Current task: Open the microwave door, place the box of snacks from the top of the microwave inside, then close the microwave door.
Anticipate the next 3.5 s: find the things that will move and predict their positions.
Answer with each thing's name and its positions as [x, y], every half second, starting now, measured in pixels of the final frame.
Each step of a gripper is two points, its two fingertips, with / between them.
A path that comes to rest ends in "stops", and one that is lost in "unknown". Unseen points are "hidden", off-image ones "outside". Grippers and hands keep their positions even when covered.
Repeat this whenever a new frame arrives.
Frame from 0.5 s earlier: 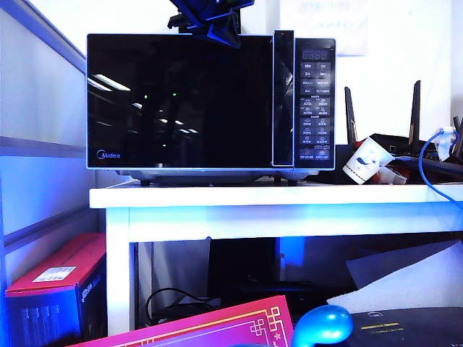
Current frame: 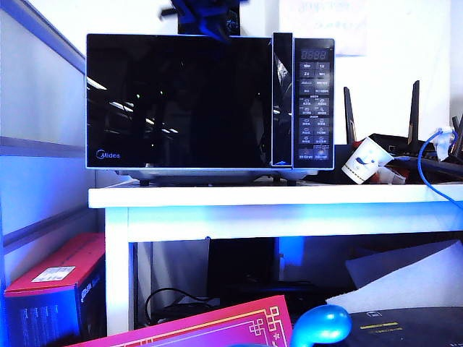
robot's left gripper: [231, 22]/[231, 22] outside outside outside outside outside [0, 160]/[0, 160] [0, 160]/[0, 160]

